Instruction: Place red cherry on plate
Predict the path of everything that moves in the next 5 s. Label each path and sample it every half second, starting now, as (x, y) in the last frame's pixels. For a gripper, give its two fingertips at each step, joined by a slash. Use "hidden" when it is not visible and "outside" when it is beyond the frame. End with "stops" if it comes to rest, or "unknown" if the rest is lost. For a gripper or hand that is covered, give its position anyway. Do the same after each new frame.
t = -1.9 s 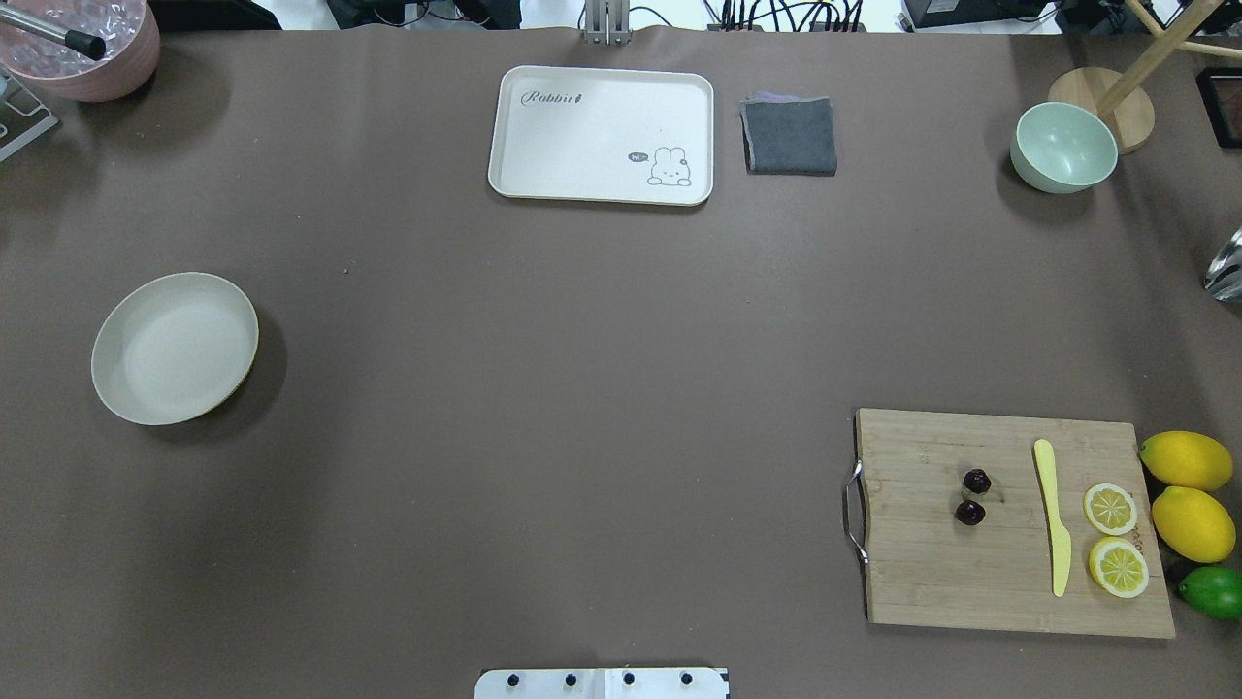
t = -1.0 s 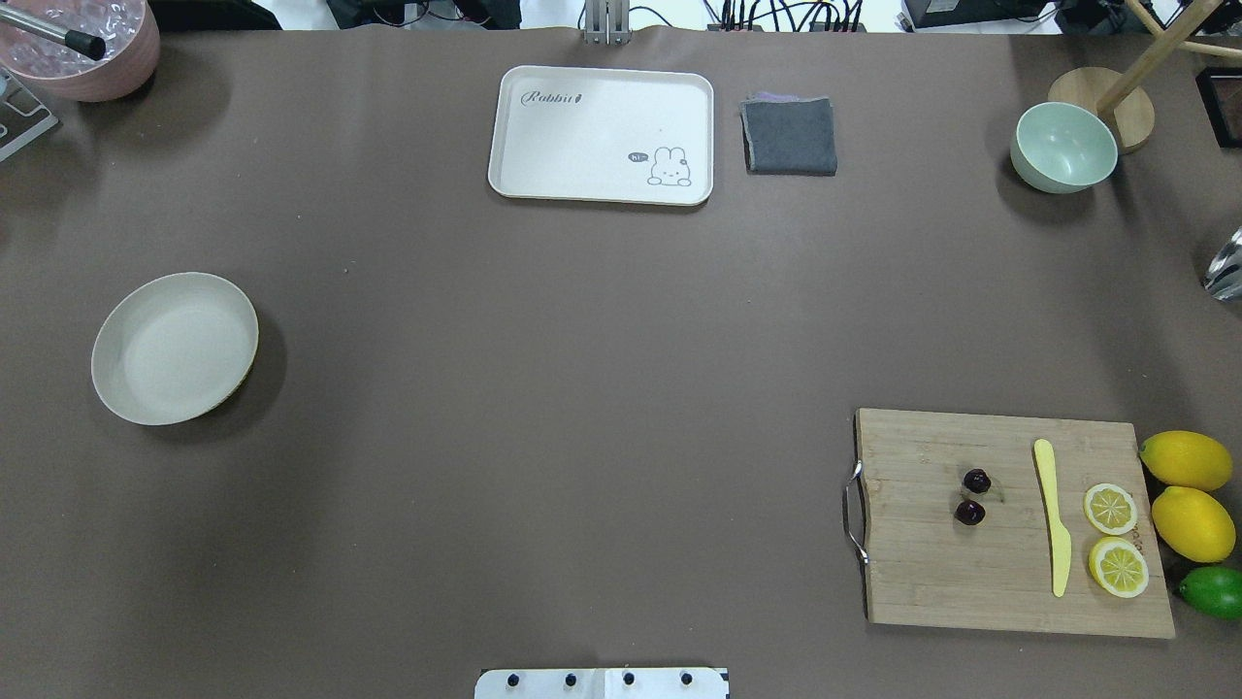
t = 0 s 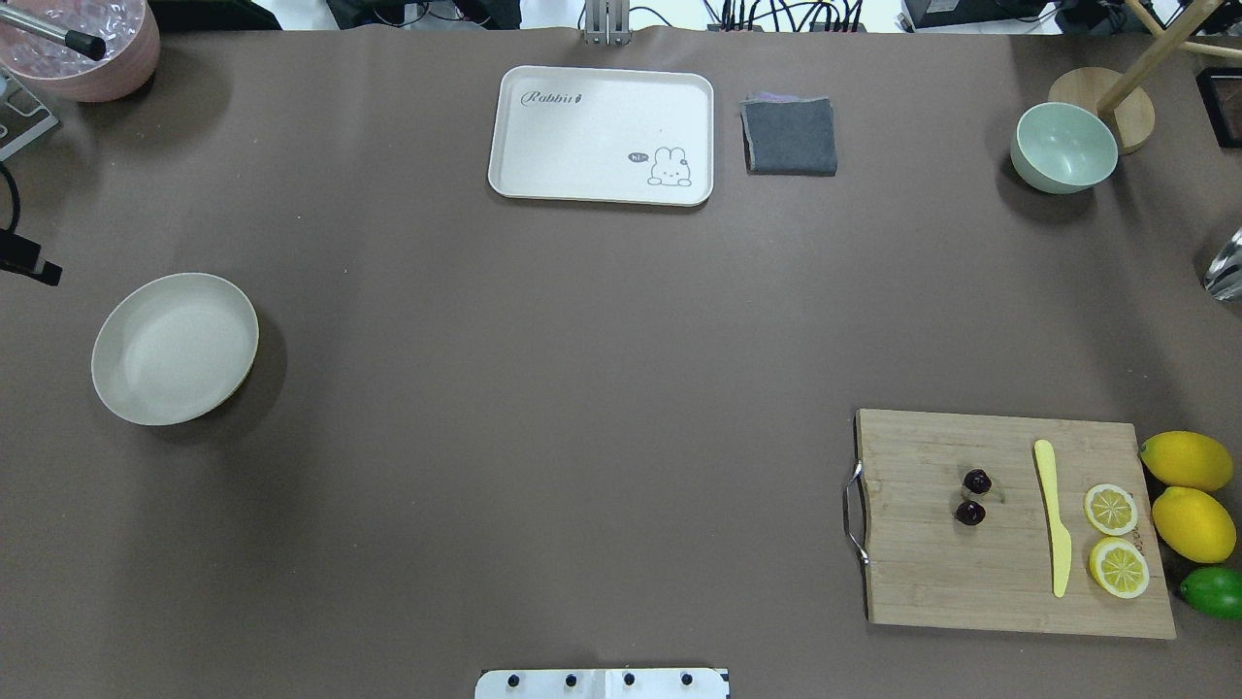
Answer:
round cream plate: (175, 348) (182, 343) (189, 339) (200, 336) (234, 298) (359, 258) (516, 275) (607, 309) (617, 323) stops
robot's left gripper: outside/(51, 277) (64, 320)/(123, 323) (99, 331)/(140, 331) (127, 332)/(130, 332) (155, 299)/(157, 298) (254, 242)/(257, 241) (447, 288)/(451, 287) (532, 327)/(535, 326) (527, 337)/(548, 330) (429, 308)/(494, 287) (157, 246)/(220, 237)

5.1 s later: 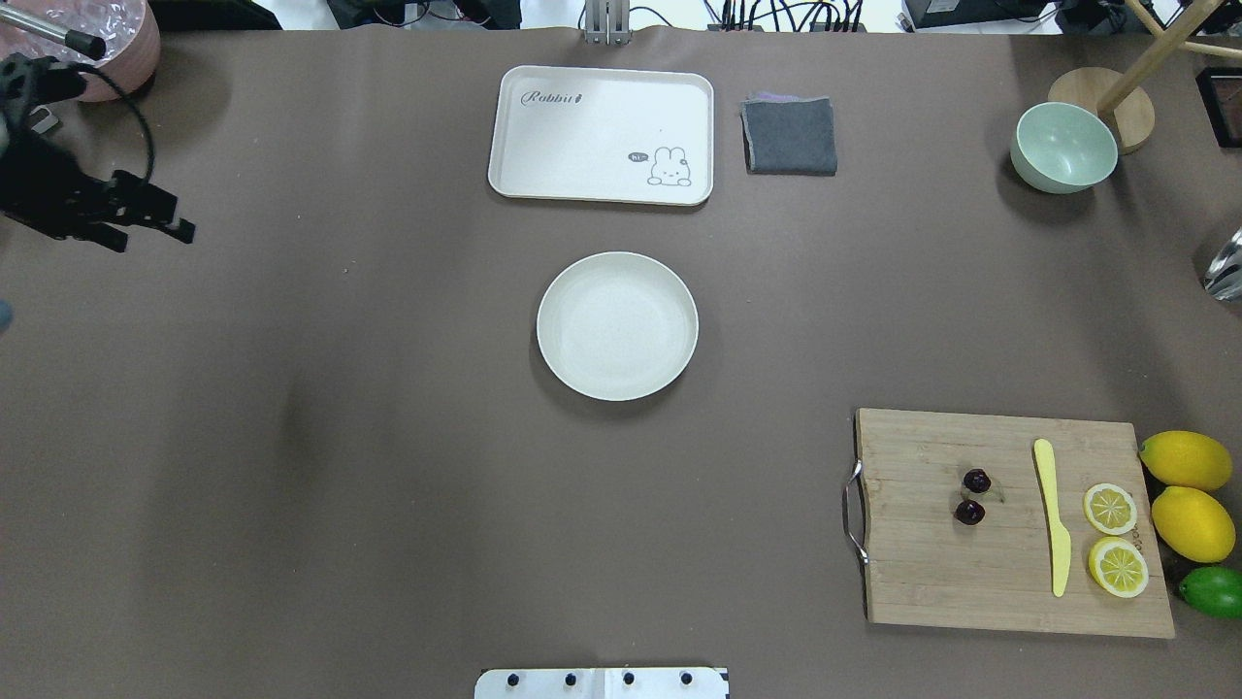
robot's left gripper: (122, 243)/(185, 237) outside outside outside outside outside outside outside outside outside outside
robot's right gripper: outside outside outside (1192, 235)/outside (1068, 246)/(1149, 250) (995, 286)/(1073, 298) (974, 375)/(1052, 393) (927, 443)/(1004, 462) (924, 470)/(1003, 485) (936, 480)/(1010, 493) (950, 483)/(970, 486)

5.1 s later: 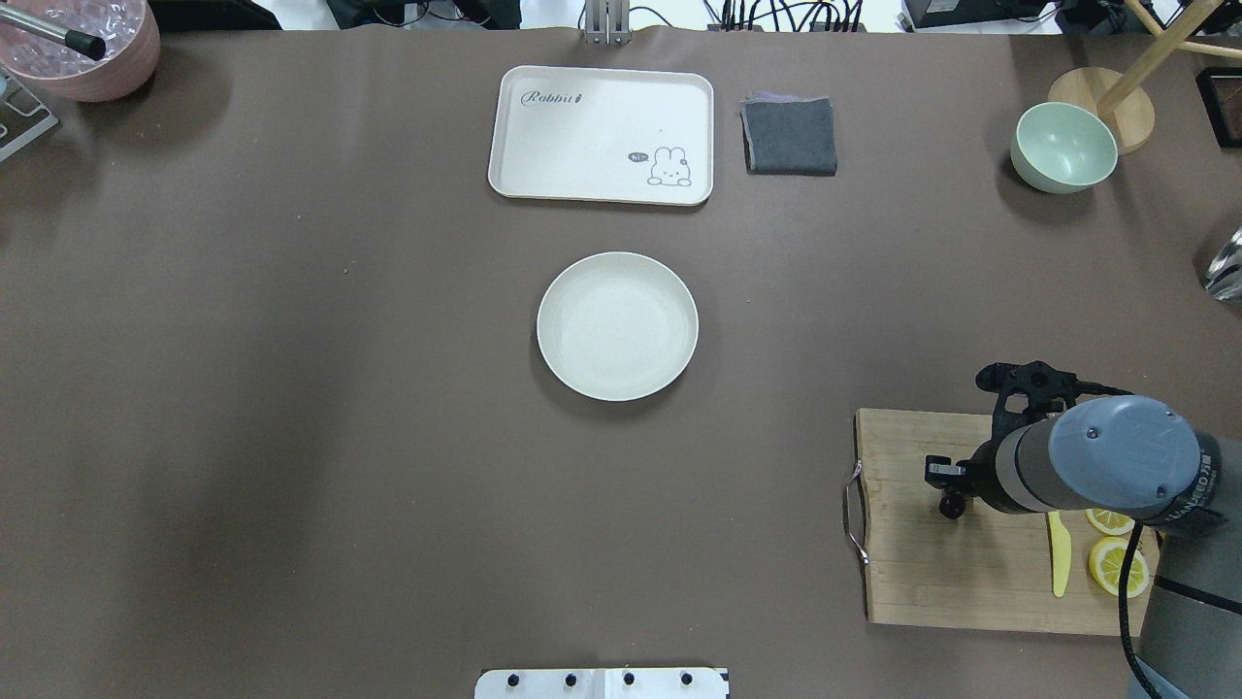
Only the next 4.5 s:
pair of dark red cherries: (957, 491) (903, 420) (817, 374) (728, 330) (638, 286) (630, 290) (631, 299) stops
robot's right gripper: (949, 482)/(969, 485) (911, 420)/(931, 424) (804, 312)/(824, 317) (673, 260)/(692, 264) (632, 271)/(649, 275) (624, 290)/(653, 295) (681, 283)/(753, 291) (935, 273)/(1013, 270) (1201, 293)/outside outside

